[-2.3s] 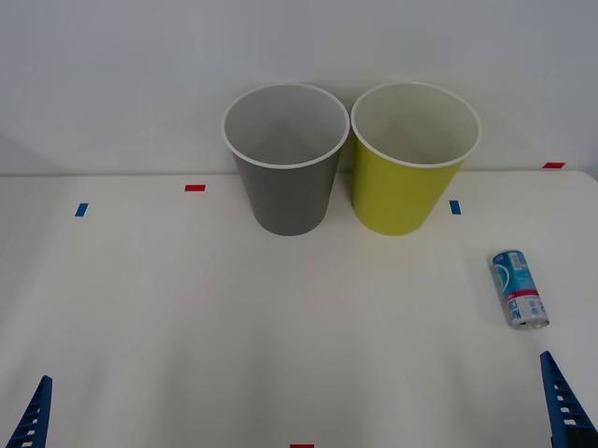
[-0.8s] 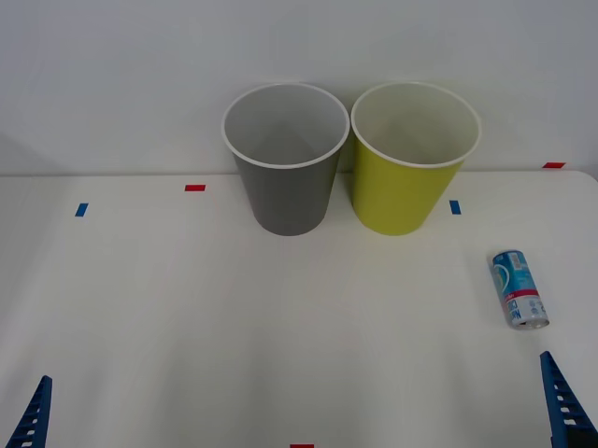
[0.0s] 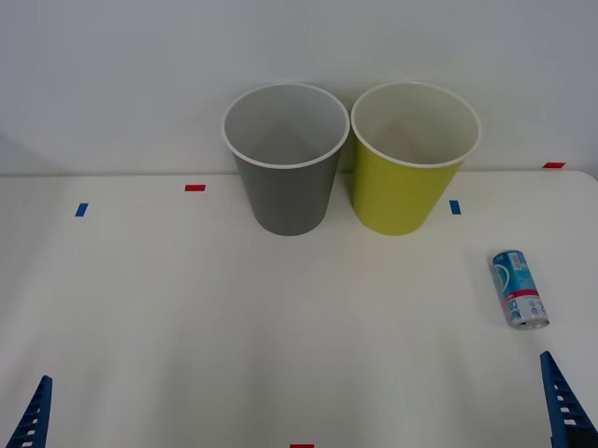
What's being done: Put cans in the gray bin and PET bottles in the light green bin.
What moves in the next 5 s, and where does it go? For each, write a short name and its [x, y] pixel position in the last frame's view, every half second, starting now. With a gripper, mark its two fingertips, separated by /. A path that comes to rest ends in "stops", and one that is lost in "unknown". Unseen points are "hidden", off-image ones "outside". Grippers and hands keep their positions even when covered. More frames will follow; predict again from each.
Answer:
robot's right gripper: [551, 357]/outside [551, 357]/outside [548, 362]/outside [557, 374]/outside [539, 365]/outside [543, 343]/outside [536, 325]/outside [525, 309]/outside [500, 302]/[572, 301] [496, 286]/[558, 282] [519, 272]/[581, 270]

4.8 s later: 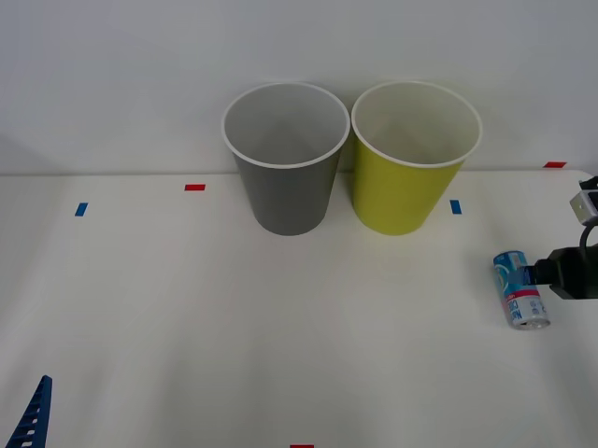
robot's right gripper: [508, 276]/[570, 273] [514, 266]/[574, 268] [517, 268]/[577, 269] [494, 271]/[552, 272] [498, 274]/[557, 274] [484, 266]/[541, 269] [483, 269]/[541, 269] [476, 275]/[532, 277] [481, 276]/[524, 277] [502, 275]/[505, 275] [502, 272]/[504, 272]

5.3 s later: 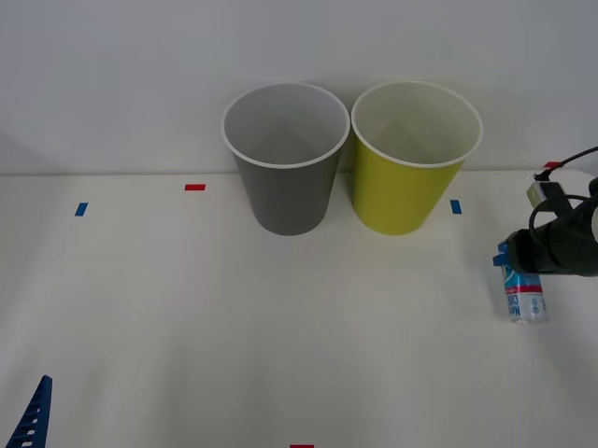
blue and white drink can: [522, 282] [544, 265] [554, 223] [562, 174] [568, 137] [548, 72] [487, 16] [383, 7] [340, 28] [312, 39] [301, 42]
robot's right gripper: [506, 261]/[507, 261] [526, 244]/[528, 244] [540, 188]/[542, 187] [554, 139]/[556, 139] [572, 100]/[574, 100] [554, 19]/[556, 19] outside outside outside outside outside

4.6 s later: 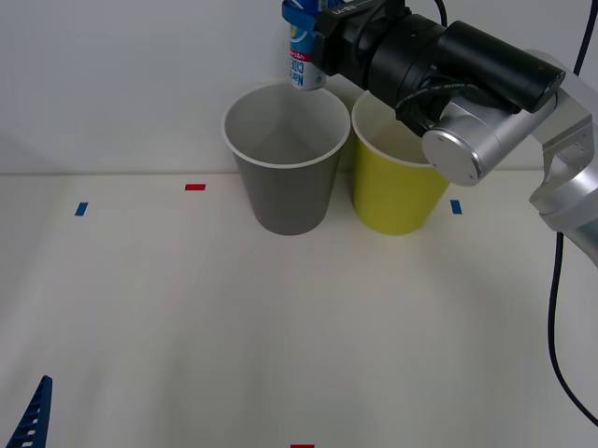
blue and white drink can: [307, 40] [300, 43] [300, 80] [301, 120] [302, 156] [304, 166] [304, 170] stops
robot's right gripper: outside outside [265, 4]/[267, 4] [250, 7]/outside [245, 4]/outside outside [441, 17]/outside [498, 92]/[574, 77] [499, 147]/[571, 146] [489, 162]/[562, 160] [503, 247]/[578, 240]

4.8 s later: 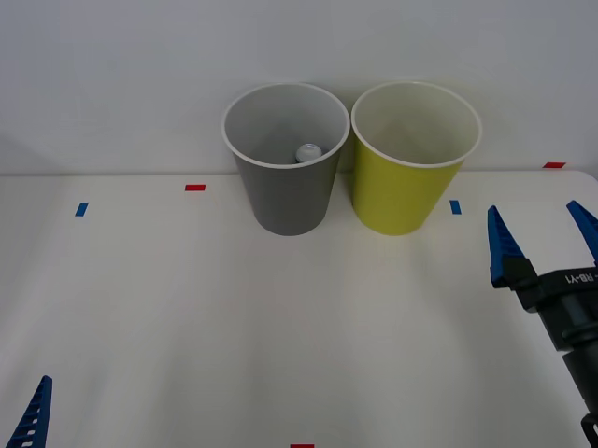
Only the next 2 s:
robot's right gripper: [496, 210]/[569, 205] [514, 299]/[596, 291] [534, 355]/outside [534, 375]/outside [533, 376]/outside

